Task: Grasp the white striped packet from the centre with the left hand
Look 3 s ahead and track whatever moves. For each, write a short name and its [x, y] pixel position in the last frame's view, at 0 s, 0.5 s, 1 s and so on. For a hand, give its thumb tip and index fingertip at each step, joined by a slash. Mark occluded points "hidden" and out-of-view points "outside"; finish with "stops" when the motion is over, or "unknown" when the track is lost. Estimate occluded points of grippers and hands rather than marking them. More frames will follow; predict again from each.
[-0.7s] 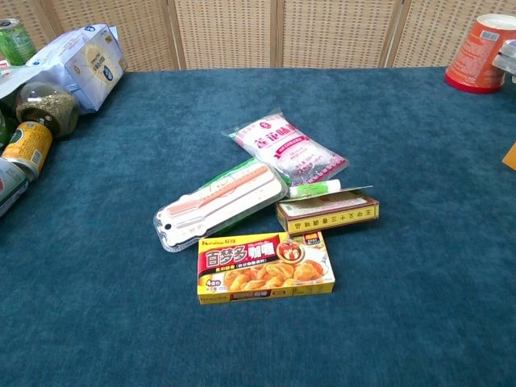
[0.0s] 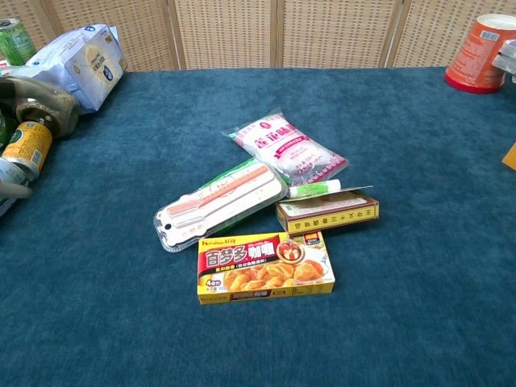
white striped toothbrush packet: [220, 205] [220, 205] [220, 205] [218, 202] [215, 198] [203, 156] [183, 74]
left robot hand: [30, 193]/[74, 106] [189, 206]/[222, 128] [225, 224]/[256, 148] [224, 230]/[254, 157] [225, 226]/[250, 168] [218, 185]/[237, 131] [206, 107]/[223, 48]

